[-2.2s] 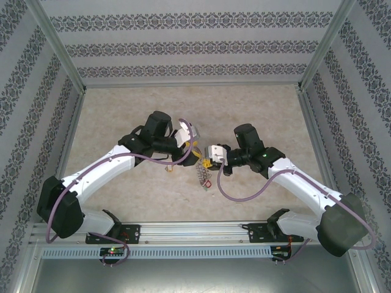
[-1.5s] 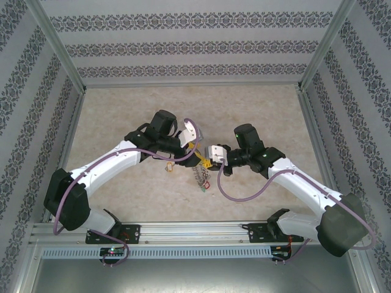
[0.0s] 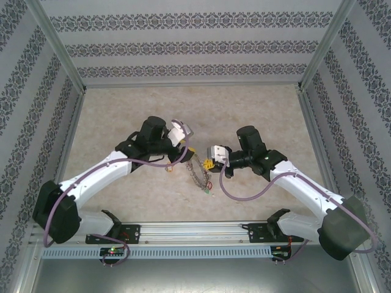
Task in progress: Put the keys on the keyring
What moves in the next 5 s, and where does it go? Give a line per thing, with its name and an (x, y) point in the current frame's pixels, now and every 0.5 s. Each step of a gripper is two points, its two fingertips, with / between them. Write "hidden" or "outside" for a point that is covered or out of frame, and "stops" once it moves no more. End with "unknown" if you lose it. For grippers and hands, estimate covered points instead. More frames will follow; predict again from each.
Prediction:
large metal keyring with tagged keys: (199, 172) (198, 169) (197, 167) (197, 164) (198, 161) (198, 160) (198, 160) (198, 161) (196, 166) (194, 171) (194, 161)
robot's left gripper: (188, 140)/(194, 151) (191, 149)/(195, 160) (194, 153)/(196, 160) (191, 152)/(194, 162) (195, 152)/(197, 161) (194, 152)/(197, 161) (196, 155)/(198, 165) (194, 151)/(197, 163) (194, 153)/(196, 165) (191, 152)/(193, 161) (187, 156)/(190, 164)
robot's right gripper: (204, 166)/(204, 166) (201, 162)/(201, 162) (199, 158)/(199, 158) (198, 154)/(198, 154) (199, 153)/(199, 153) (199, 152)/(199, 152) (198, 152)/(198, 152) (198, 154)/(198, 154) (198, 156)/(198, 156) (197, 166)/(197, 166) (197, 153)/(197, 153)

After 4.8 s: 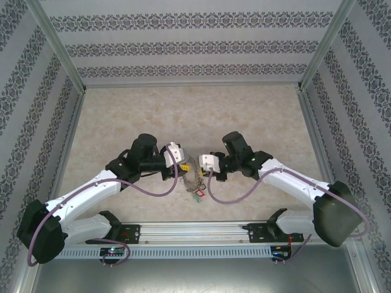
large metal keyring with tagged keys: (192, 175) (194, 155) (194, 156) (198, 162) (197, 169) (196, 167) (195, 165) (194, 163) (193, 161) (183, 152) (160, 131)
robot's left gripper: (188, 159)/(190, 167) (185, 154)/(187, 162) (180, 151)/(184, 159) (184, 151)/(188, 162) (192, 155)/(194, 165) (192, 155)/(194, 163) (193, 154)/(194, 159) (193, 154)/(194, 158) (193, 154)/(194, 157) (191, 154)/(191, 154) (166, 130)/(166, 130)
robot's right gripper: (200, 171)/(200, 171) (195, 136)/(195, 136) (200, 164)/(200, 164) (199, 159)/(199, 159) (200, 158)/(200, 158) (197, 155)/(198, 155) (197, 155)/(197, 154) (196, 155)/(196, 154) (195, 155)/(195, 155) (198, 154)/(198, 151) (199, 137)/(202, 135)

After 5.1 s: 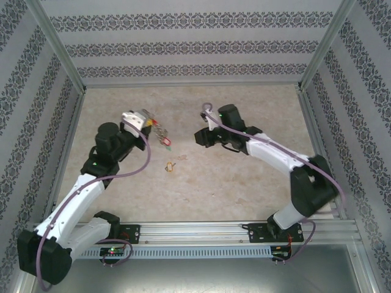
large metal keyring with tagged keys: (155, 127) (134, 134) (124, 139) (126, 139) (127, 140) (145, 143) (149, 148) (151, 151) (163, 155) (178, 159) (193, 164)
key with yellow tag: (170, 167) (170, 167) (170, 167) (170, 167) (168, 168) (199, 166) (208, 166) (206, 166) (206, 161) (206, 155) (207, 148)
robot's left gripper: (151, 121)/(151, 122) (122, 120)/(122, 120) (115, 126)/(116, 126) (115, 127)/(115, 127) (115, 127)/(115, 127) (137, 132)/(137, 132) (151, 141)/(151, 141) (150, 141)/(151, 141) (159, 144)/(159, 145) (188, 156)/(189, 156) (192, 156)/(192, 157)
robot's right gripper: (194, 137)/(196, 136) (166, 158)/(169, 157) (164, 166)/(168, 164) (165, 169)/(169, 168) (167, 171)/(168, 170) (199, 165)/(200, 165) (206, 166)/(208, 166) (205, 166)/(206, 166) (208, 150)/(208, 150) (214, 150)/(215, 150) (209, 150)/(209, 150)

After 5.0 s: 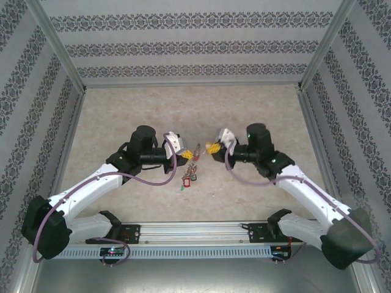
large metal keyring with tagged keys: (193, 164) (182, 151) (182, 153) (182, 155) (181, 153) (182, 157) (187, 158) (193, 159) (194, 156) (192, 156) (191, 156)
key with yellow tag: (207, 148) (212, 164) (214, 153) (216, 142) (210, 145) (204, 151) (201, 153) (198, 155) (197, 153) stops
robot's left gripper: (192, 156)/(192, 157) (186, 148)/(186, 149) (180, 147)/(180, 147) (179, 146)/(179, 147) (178, 146)/(179, 147) (181, 149)/(181, 150) (187, 152)/(187, 152) (191, 151)/(191, 151) stops
robot's right gripper: (208, 151)/(208, 151) (212, 161)/(212, 161) (209, 166)/(209, 166) (206, 148)/(206, 148) (212, 140)/(212, 140) (204, 146)/(204, 146) (200, 150)/(200, 150) (197, 151)/(197, 151) (195, 149)/(195, 149) (193, 146)/(193, 146) (197, 144)/(197, 144)

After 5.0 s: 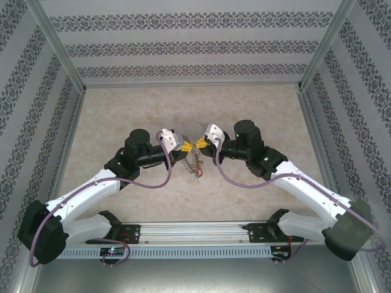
key with yellow tag: (197, 150) (198, 151) (199, 151) (199, 153) (199, 154) (198, 155) (197, 157) (197, 157) (198, 157) (198, 158) (201, 153)
robot's right gripper: (197, 144)/(197, 144) (198, 143)/(198, 143) (198, 146)/(198, 145) (197, 147)/(197, 147) (197, 150)/(197, 149) (195, 151)/(196, 150) (195, 151)/(195, 151) (195, 152)/(195, 152) (195, 152)/(195, 151) (195, 153)/(195, 151) (197, 150)/(197, 150)

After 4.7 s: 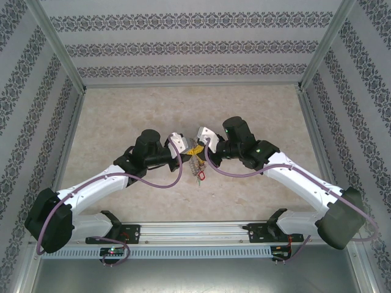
key with yellow tag: (198, 158) (203, 150) (202, 152) (201, 155) (199, 159) (198, 160) (198, 162) (196, 159) (198, 157) (202, 158) (208, 159)
robot's right gripper: (195, 153)/(195, 152) (201, 145)/(201, 145) (199, 147)/(199, 147) (196, 152)/(196, 152) (196, 152)/(196, 152) (193, 155)/(193, 155) (191, 155)/(191, 155) (191, 155)/(191, 155) (198, 147)/(198, 147) (203, 146)/(203, 146) (206, 156)/(206, 156)

